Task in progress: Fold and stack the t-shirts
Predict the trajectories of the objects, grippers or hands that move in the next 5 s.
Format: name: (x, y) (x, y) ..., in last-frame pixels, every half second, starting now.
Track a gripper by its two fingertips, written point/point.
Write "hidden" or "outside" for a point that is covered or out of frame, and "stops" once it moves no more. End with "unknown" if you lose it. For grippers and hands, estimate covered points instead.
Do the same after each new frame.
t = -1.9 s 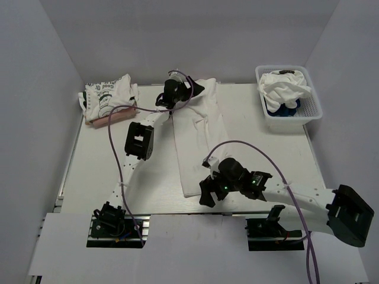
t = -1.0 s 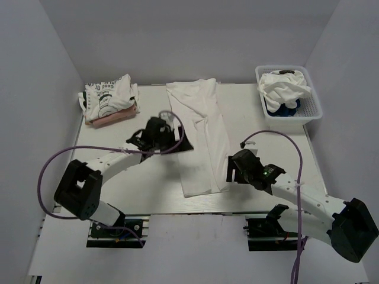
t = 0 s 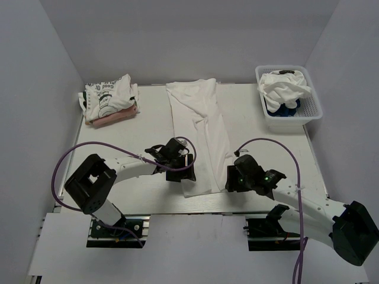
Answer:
robot's left gripper: (181, 180)/(195, 179) (182, 179)/(196, 178) (182, 179)/(196, 178) (181, 179)/(198, 178) (181, 178)/(198, 177) (172, 182)/(190, 181) (169, 185)/(187, 184) (169, 186)/(188, 186) (169, 186)/(188, 186) (169, 186)/(187, 186) (167, 195)/(186, 194)
robot's right gripper: (226, 186)/(236, 186) (228, 186)/(236, 186) (229, 184)/(234, 184) (232, 183)/(232, 183) (248, 195)/(249, 195) (232, 185)/(243, 185) (233, 183)/(234, 183) (237, 173)/(237, 173) (224, 178)/(224, 178) (217, 188)/(218, 187) (207, 181)/(223, 177)

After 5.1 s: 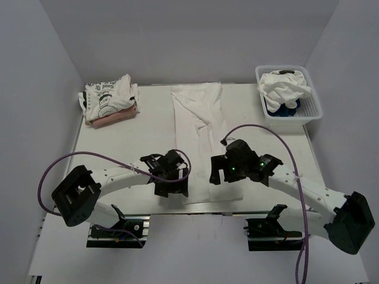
white t-shirt with red Coca-Cola print: (203, 144) (203, 144) (203, 144) (202, 130) (201, 122) (201, 120) (201, 120) (201, 120) (201, 121) (200, 135) (202, 131)
robot's left gripper: (169, 196)/(188, 196) (184, 201)/(190, 201) (187, 200)/(187, 200) (189, 158)/(189, 158) (185, 129)/(185, 129) (174, 119)/(190, 116) (163, 141)/(181, 138) (173, 155)/(184, 152) (180, 156)/(180, 156) (180, 162)/(180, 162) (177, 121)/(177, 121)
robot's right gripper: (210, 180)/(227, 177) (229, 194)/(245, 195) (233, 195)/(233, 195) (226, 159)/(226, 159) (219, 128)/(219, 128) (208, 115)/(223, 118) (219, 139)/(235, 142) (222, 148)/(233, 151) (227, 151)/(227, 151) (233, 160)/(233, 160) (229, 123)/(229, 123)

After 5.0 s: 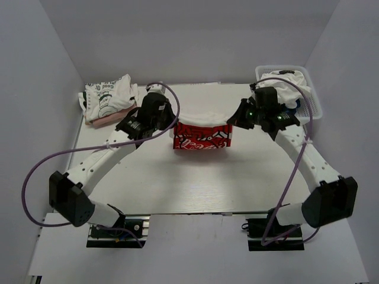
white t-shirt with red Coca-Cola print: (202, 131) (197, 122) (188, 117) (188, 117) (190, 132) (192, 147) (197, 163) (197, 162) (196, 158) (193, 161) (191, 156)
robot's left gripper: (176, 119)/(176, 119) (170, 105)/(170, 105) (161, 104)/(164, 102) (155, 98)/(169, 90) (166, 117)/(179, 109) (167, 145)/(182, 141) (164, 140)/(177, 137) (174, 143)/(174, 143) (171, 135)/(171, 135) (162, 147)/(162, 147) (152, 145)/(167, 138)
robot's right gripper: (228, 122)/(228, 122) (221, 103)/(221, 103) (207, 97)/(217, 101) (205, 90)/(216, 90) (197, 118)/(205, 123) (199, 156)/(212, 159) (213, 144)/(229, 146) (221, 143)/(223, 144) (219, 135)/(219, 135) (213, 139)/(213, 139) (208, 134)/(216, 136)

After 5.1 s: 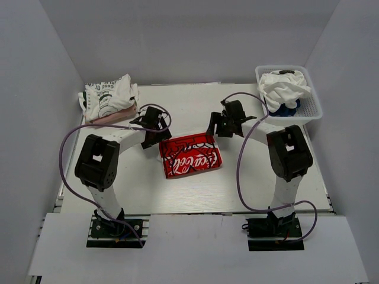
white t-shirt with red Coca-Cola print: (190, 155) (192, 155) (191, 149) (176, 130) (154, 104) (137, 86) (119, 89) (116, 90) (112, 90) (111, 92) (110, 94)
robot's left gripper: (151, 145)/(167, 138) (155, 159)/(172, 154) (175, 152)/(175, 152) (156, 119)/(157, 119) (136, 84)/(137, 84) (118, 71)/(119, 72) (94, 85)/(95, 85) (89, 90)/(90, 90) (84, 91)/(86, 90) (80, 83)/(98, 80) (126, 88)/(139, 88)
robot's right gripper: (207, 133)/(218, 135) (213, 132)/(228, 133) (220, 134)/(236, 136) (226, 135)/(243, 137) (225, 133)/(242, 135) (223, 134)/(240, 135) (220, 129)/(236, 131) (219, 130)/(235, 131) (218, 130)/(233, 131) stops

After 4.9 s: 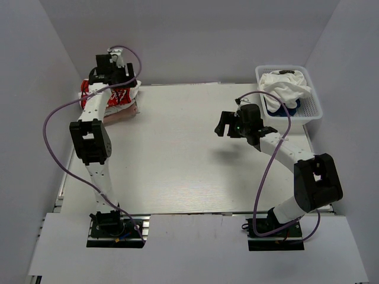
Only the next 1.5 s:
robot's left gripper: (121, 84)/(135, 83) (128, 103)/(140, 101) (121, 95)/(138, 91) (140, 141)/(155, 137)
robot's right gripper: (216, 130)/(231, 131) (216, 132)/(231, 133) (221, 129)/(237, 129) (231, 141)/(247, 143)

